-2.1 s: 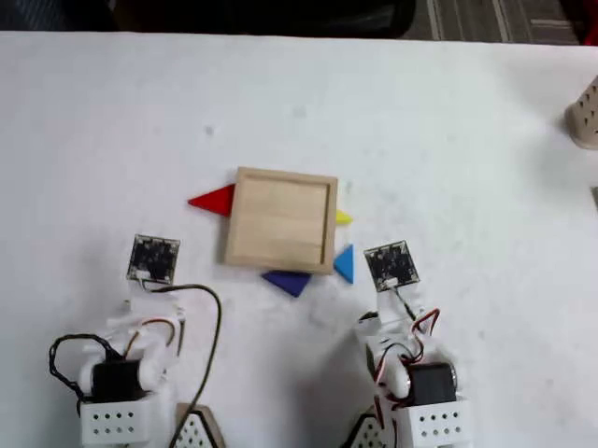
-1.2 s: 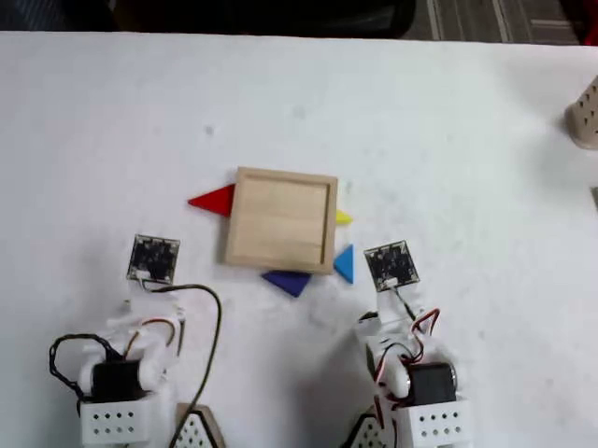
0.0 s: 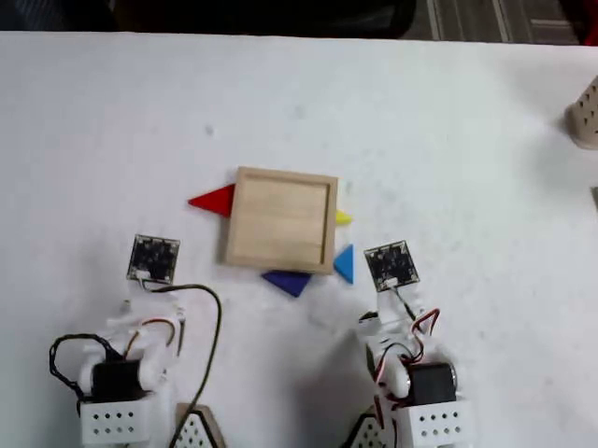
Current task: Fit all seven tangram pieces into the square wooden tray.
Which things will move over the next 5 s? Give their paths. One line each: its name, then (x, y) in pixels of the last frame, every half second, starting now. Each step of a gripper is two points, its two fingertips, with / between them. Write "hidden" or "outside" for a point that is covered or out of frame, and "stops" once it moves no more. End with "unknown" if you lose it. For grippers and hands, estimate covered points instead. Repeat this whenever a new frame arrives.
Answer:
left gripper: (155, 286)/(164, 287) (151, 281)/(162, 283) (140, 280)/(151, 281) (134, 266)/(152, 267) (134, 234)/(171, 235) (195, 207)/(226, 215) (189, 221)/(225, 229) (172, 223)/(209, 226) (157, 221)/(194, 220) stops
right gripper: (389, 304)/(363, 316) (389, 304)/(363, 316) (410, 289)/(387, 294) (422, 279)/(402, 281) (422, 279)/(402, 281) (422, 279)/(402, 281) (422, 279)/(402, 282) (392, 260)/(373, 264) (359, 241)/(339, 245) (341, 238)/(319, 243) (336, 229)/(323, 232)

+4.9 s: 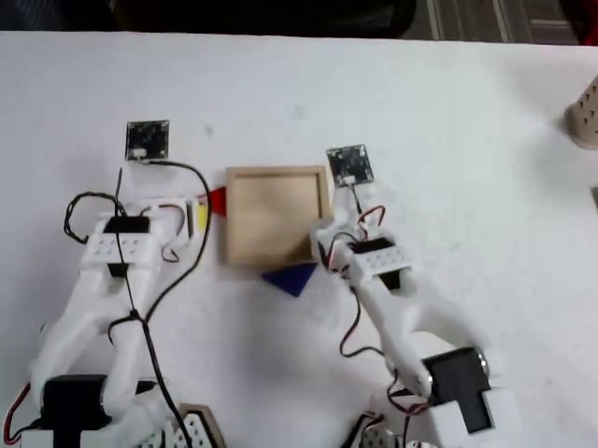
square wooden tray: (278, 216) (280, 214) (340, 226) (399, 238) (394, 243) (345, 243) (297, 244) (289, 244) (291, 245) (292, 245) (298, 244)
large red triangle: (227, 199) (229, 197) (229, 197) (230, 196) (222, 195) (210, 192) (197, 190) stops
large yellow triangle: hidden hidden hidden (312, 206) (296, 199) (268, 188) (241, 176) (235, 174) stops
purple triangle: (292, 278) (292, 278) (292, 278) (292, 278) (274, 280) (245, 284) (215, 288) (209, 288) stops
small blue triangle: hidden (350, 264) (350, 264) (350, 264) (324, 264) (279, 265) (234, 265) (226, 264) (227, 264) (228, 262) (235, 256)
orange parallelogram: hidden hidden hidden (258, 237) (244, 239) (221, 243) (197, 247) hidden hidden hidden hidden
green square: hidden hidden hidden (305, 243) (286, 240) (256, 236) (226, 232) (220, 231) stops
small tan triangle: hidden hidden hidden (278, 215) (265, 214) (243, 212) (221, 210) stops
left gripper: (157, 221)/(194, 220) (157, 221)/(194, 220) (157, 221)/(194, 220) (157, 221)/(194, 220) (155, 221)/(193, 219) (153, 221)/(191, 217) (150, 220)/(189, 215) (162, 246)/(201, 246) (178, 278)/(215, 285) (192, 296)/(227, 306) (196, 285)/(243, 289)
right gripper: (335, 231)/(322, 233) (336, 225)/(324, 227) (396, 235)/(383, 236) (455, 246)/(443, 245) (449, 253)/(437, 252) (400, 257)/(388, 258) (352, 261)/(339, 264) (356, 262)/(343, 264) (374, 262)/(361, 262) (385, 261)/(372, 261) (384, 264)/(371, 264)

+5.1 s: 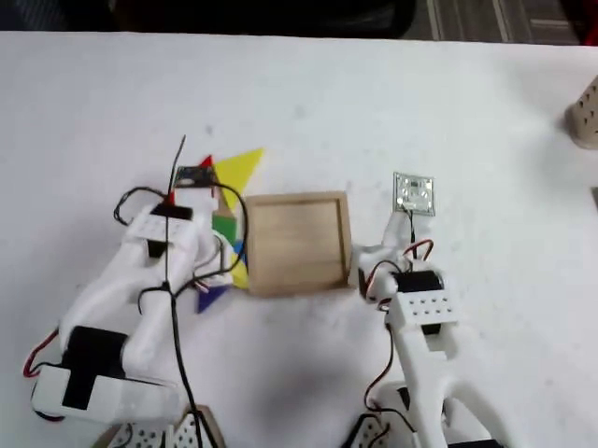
purple triangle: (209, 287) (208, 285) (201, 284) (206, 279) (230, 257) (254, 235) hidden (307, 242) (303, 240) (311, 239) (334, 244)
left gripper: (196, 283)/(247, 285) (194, 280)/(238, 279) (193, 280)/(221, 284) (198, 275)/(224, 279) (221, 252)/(246, 258) (244, 229)/(269, 237) (282, 226)/(306, 233) (278, 231)/(326, 232) (280, 241)/(292, 245) (298, 238)/(308, 243) (320, 240)/(329, 245)
right gripper: (384, 264)/(371, 264) (384, 264)/(371, 264) (384, 264)/(371, 264) (385, 264)/(372, 264) (390, 265)/(377, 264) (395, 265)/(382, 263) stops

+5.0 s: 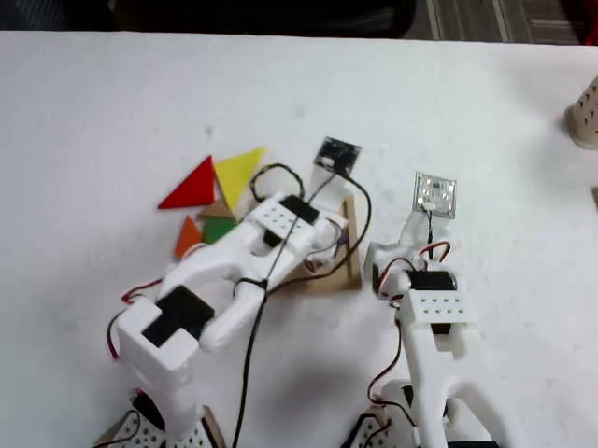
square wooden tray: (306, 245) (313, 245) (320, 244) stops
purple triangle: (334, 244) (341, 245) (348, 245) (348, 241) (348, 237) (348, 226) (348, 211) stops
left gripper: (320, 240)/(329, 245) (291, 228)/(300, 232) (262, 216)/(272, 219) (261, 217)/(271, 220) (260, 218)/(270, 221) (260, 218)/(270, 222) (258, 219)/(268, 223) (249, 223)/(260, 226) (244, 218)/(254, 221) (214, 195)/(225, 197) (167, 196)/(180, 197)
right gripper: (399, 265)/(386, 263) (402, 262)/(389, 259) (405, 259)/(392, 256) (387, 257)/(375, 256) (369, 256)/(358, 256) (362, 246)/(351, 247) (367, 229)/(356, 229) (363, 236)/(352, 237) (358, 223)/(347, 224) (369, 225)/(358, 225) (380, 225)/(369, 225)

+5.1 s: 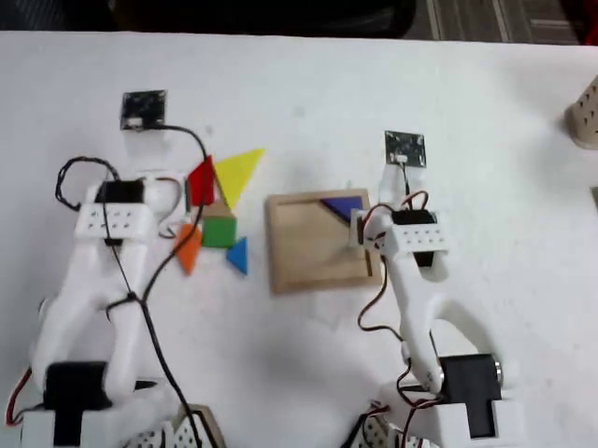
orange parallelogram: (188, 245) (188, 245) (188, 245) (188, 245) (186, 245) (179, 245) (186, 241) (260, 238) (319, 252) (320, 253) hidden
left gripper: (157, 198)/(170, 198) (155, 213)/(184, 208) (164, 218)/(196, 219) (167, 231)/(201, 241) (169, 239)/(204, 256) (167, 233)/(194, 246) (174, 230)/(200, 241) (250, 228)/(276, 240) (310, 240)/(335, 254) (310, 242)/(333, 255) (308, 246)/(326, 256)
right gripper: (382, 225)/(371, 225) (381, 226)/(370, 226) (381, 226)/(370, 226) (381, 226)/(370, 226) (381, 226)/(370, 226) (381, 226)/(370, 226) (386, 226)/(374, 226) (407, 229)/(396, 227) (419, 232)/(407, 230) stops

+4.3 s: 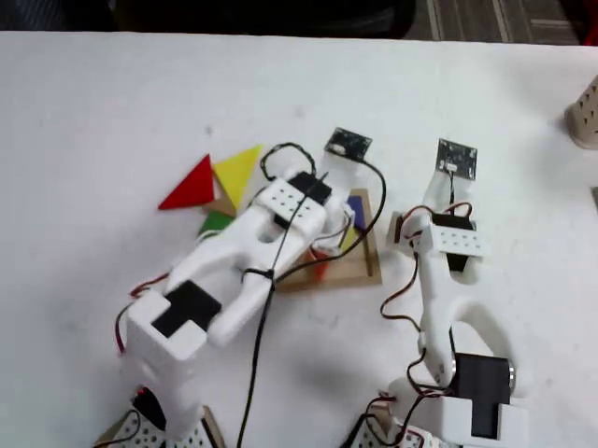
orange parallelogram: (320, 253) hidden hidden (320, 253) hidden (322, 251) (326, 249) (336, 251) (352, 249) (358, 251) (364, 253)
left gripper: (310, 240)/(336, 254) (309, 244)/(329, 256) (307, 248)/(321, 257) (311, 267)/(321, 275) (296, 256)/(306, 263) (295, 255)/(304, 262) (306, 258)/(316, 265) (299, 238)/(308, 245) (329, 249)/(337, 255) (339, 249)/(347, 255) (349, 247)/(357, 253)

